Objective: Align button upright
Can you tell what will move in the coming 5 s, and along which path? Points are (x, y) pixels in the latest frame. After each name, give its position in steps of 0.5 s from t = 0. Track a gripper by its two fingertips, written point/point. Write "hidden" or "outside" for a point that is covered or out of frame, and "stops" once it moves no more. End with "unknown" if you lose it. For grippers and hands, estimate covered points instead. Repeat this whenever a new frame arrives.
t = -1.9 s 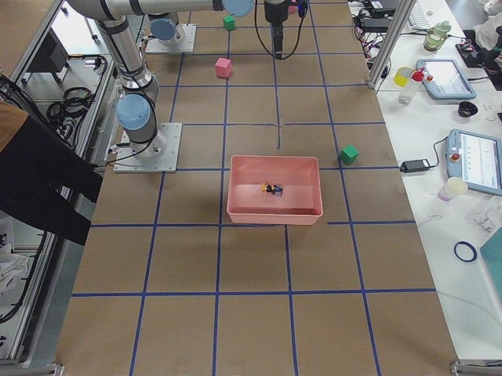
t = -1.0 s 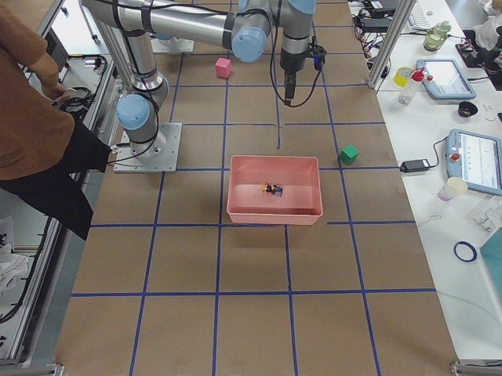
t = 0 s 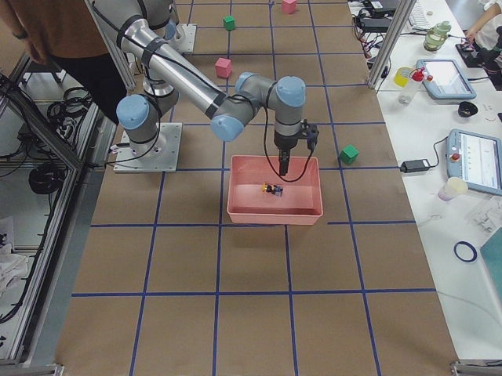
yellow-capped push button: (272, 190) (272, 190) (272, 190) (272, 190) (272, 190) (272, 190) (272, 190) (277, 183) (289, 167) (301, 151) (301, 104)
robot's right gripper: (278, 164)/(276, 183) (274, 175)/(271, 195) (274, 177)/(272, 197) (274, 180)/(272, 199) (273, 181)/(271, 199) (271, 182)/(270, 199) (270, 185)/(270, 197) (271, 187)/(271, 194) (279, 184)/(279, 190) (296, 151)/(298, 158) (301, 105)/(301, 111)

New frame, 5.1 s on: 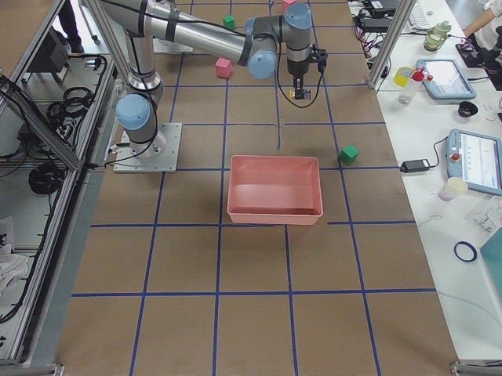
yellow-capped push button: (300, 94) (288, 85) (275, 76) (271, 75) (270, 77) stops
robot's left gripper: outside outside outside outside outside outside outside outside outside/(274, 8) (267, 29)/(272, 37) (266, 53)/(272, 62)
robot's right gripper: (298, 94)/(298, 99) (276, 66)/(276, 71) (270, 72)/(271, 76) (268, 75)/(270, 79) (267, 75)/(268, 79) (268, 76)/(270, 81) (267, 73)/(270, 82) (273, 58)/(275, 71) (273, 50)/(273, 65) (277, 38)/(275, 54) (278, 38)/(279, 53)

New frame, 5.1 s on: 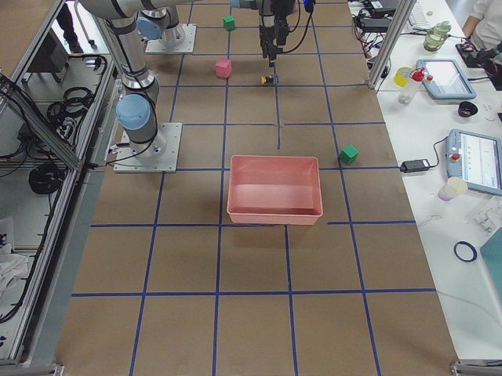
yellow-capped push button: (269, 80) (269, 80) (269, 80) (269, 80) (269, 80) (270, 77) (271, 72) stops
robot's left gripper: (266, 58)/(272, 67) (261, 71)/(267, 80) (261, 75)/(266, 82) (264, 76)/(269, 83) (264, 79)/(267, 83) (265, 76)/(269, 79) (264, 73)/(271, 74) (267, 66)/(274, 66) (267, 66)/(275, 65) (264, 69)/(272, 70) (265, 71)/(272, 72)

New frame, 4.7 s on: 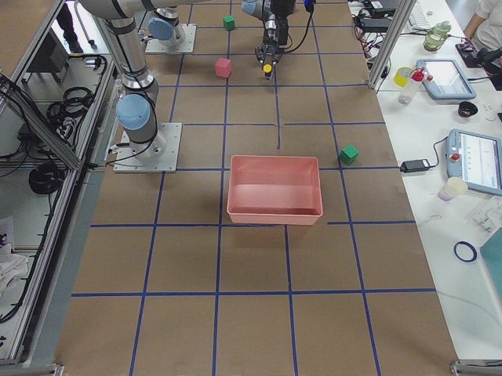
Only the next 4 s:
robot's left gripper: (264, 69)/(272, 70) (266, 71)/(273, 73) (268, 71)/(275, 72) (268, 72)/(275, 73) (267, 73)/(275, 75) (265, 66)/(282, 70) (281, 48)/(299, 48) (291, 19)/(307, 18) outside

